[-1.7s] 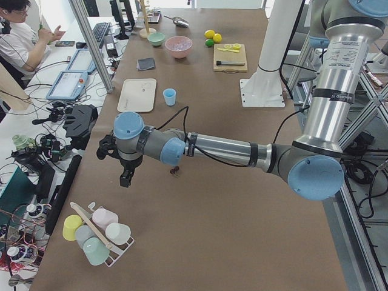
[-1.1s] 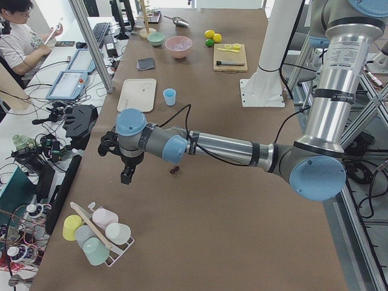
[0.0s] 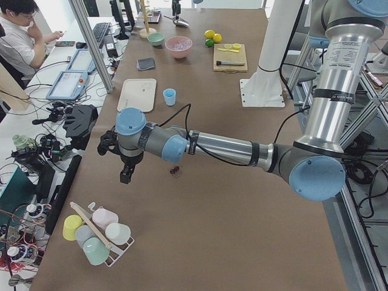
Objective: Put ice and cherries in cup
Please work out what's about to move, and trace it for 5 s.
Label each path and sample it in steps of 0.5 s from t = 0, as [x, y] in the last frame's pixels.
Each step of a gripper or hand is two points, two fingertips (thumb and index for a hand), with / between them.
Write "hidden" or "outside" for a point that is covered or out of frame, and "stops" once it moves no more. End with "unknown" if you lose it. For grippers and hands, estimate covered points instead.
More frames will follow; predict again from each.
clear ice cube: [184, 47] [184, 47] [184, 47] [184, 47] [184, 47] [184, 47] [184, 47] [184, 47] [181, 53] [177, 61] [174, 69]
robot's right gripper: [176, 21]/[173, 17] [179, 40]/[175, 36] [182, 49]/[178, 43] [183, 51]/[179, 46] [184, 51]/[179, 46] [183, 51]/[180, 47] [183, 51]/[180, 48] [183, 50]/[180, 47] [182, 48]/[179, 45] [179, 51]/[177, 48] [173, 70]/[173, 67]

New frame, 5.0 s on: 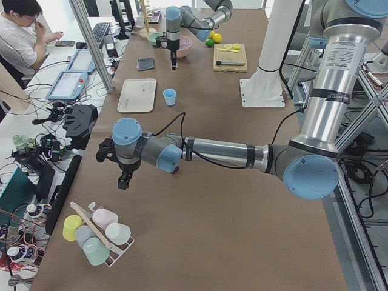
clear ice cube: [174, 69] [172, 78] [171, 87] [170, 90] [169, 92] [169, 94] hidden hidden hidden hidden hidden
hand on the left: [35, 24]/[37, 21] [35, 24]/[37, 21] [35, 24]/[37, 21] [38, 25]/[40, 23] [41, 27]/[44, 25] [44, 28]/[48, 27] [39, 27]/[43, 24] [35, 25]/[38, 21] [35, 30]/[38, 26] [41, 40]/[45, 38] [46, 49]/[51, 50]
robot's right gripper: [173, 70]/[173, 66] [168, 83]/[168, 79] [168, 89]/[169, 84] [168, 92]/[169, 88] [167, 93]/[167, 88] [166, 94]/[167, 90] [167, 96]/[167, 88] [169, 86]/[170, 79] [175, 61]/[173, 55] [180, 49]/[177, 43] [179, 49]/[175, 43]

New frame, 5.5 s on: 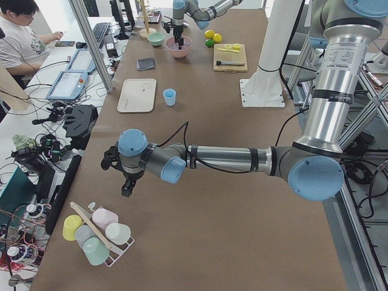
clear ice cube: [180, 48] [180, 48] [180, 48] [180, 48] [177, 48] [173, 56] [169, 74] [169, 84] [168, 89] [168, 92] hidden
hand on the left: outside outside outside outside outside outside outside [47, 47]/[52, 49] [50, 44]/[55, 47] [54, 42]/[60, 45] [56, 44]/[61, 47]
hand on the right: [58, 32]/[64, 33] [58, 32]/[63, 33] [57, 31]/[63, 33] [57, 30]/[63, 33] [57, 29]/[63, 32] [56, 28]/[62, 31] [54, 26]/[60, 26] [54, 25]/[59, 23] [57, 25]/[63, 24] [61, 25]/[68, 25] [73, 22]/[79, 21]
robot's right gripper: [179, 50]/[175, 44] [179, 51]/[177, 47] [179, 51]/[177, 48] [179, 50]/[177, 47] [177, 45]/[175, 43] [171, 57]/[170, 54] [167, 79]/[167, 76] [167, 86]/[167, 83] [166, 90]/[166, 87] stops

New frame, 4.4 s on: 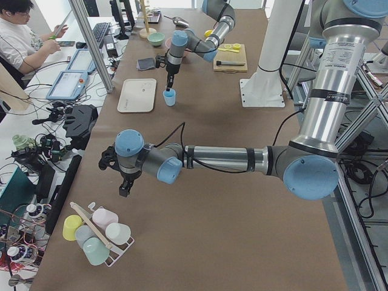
hand on the left: [54, 41]/[59, 45] [55, 44]/[61, 47] [57, 47]/[63, 49] [58, 48]/[65, 49] [60, 48]/[67, 49] [62, 48]/[70, 48] [63, 48]/[71, 48] [63, 48]/[71, 48] [61, 48]/[69, 48] [57, 48]/[63, 49] [53, 48]/[57, 49]
hand on the right: [60, 25]/[67, 25] [71, 23]/[78, 22] [82, 20]/[89, 18] [88, 19]/[95, 16] stops
robot's left gripper: [127, 193]/[137, 174] [124, 191]/[135, 173] [126, 188]/[137, 171] [135, 181]/[145, 165] [145, 174]/[155, 159] [147, 172]/[158, 158] [149, 173]/[159, 159] [154, 174]/[164, 160] [166, 179]/[175, 165] [170, 178]/[176, 168] [171, 172]/[175, 167]
robot's right gripper: [166, 91]/[166, 87] [166, 92]/[166, 86] [168, 77]/[168, 72] [173, 37]/[172, 34] [187, 14]/[183, 11] [197, 12]/[193, 10] [192, 10]/[188, 7] [187, 7]/[183, 3] [186, 3]/outside stops

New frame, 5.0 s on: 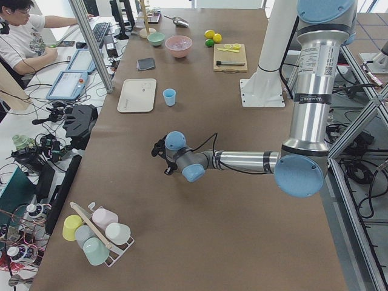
dark red cherries: [170, 172] [161, 139] [156, 114] [161, 105] [166, 95] stops
hand on the left: [53, 48]/[57, 50] [50, 35]/[56, 39] [47, 28]/[55, 32] [46, 30]/[54, 33] [45, 32]/[53, 34] stops
robot's left gripper: [171, 172]/[175, 167] [164, 147]/[167, 141] [159, 108]/[161, 104] [166, 91]/[168, 87] [166, 93]/[168, 89] [166, 95]/[170, 86] [154, 112]/[160, 99] [139, 167]/[146, 150] [143, 201]/[149, 180] [146, 201]/[152, 179] [133, 187]/[139, 165]

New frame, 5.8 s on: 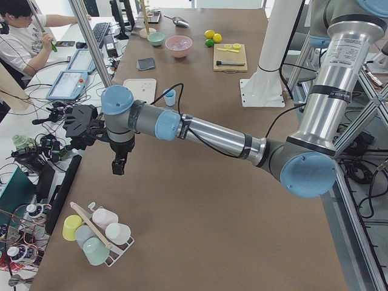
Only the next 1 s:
robot's left gripper: [121, 173]/[128, 153] [128, 182]/[134, 161] [138, 193]/[143, 172]

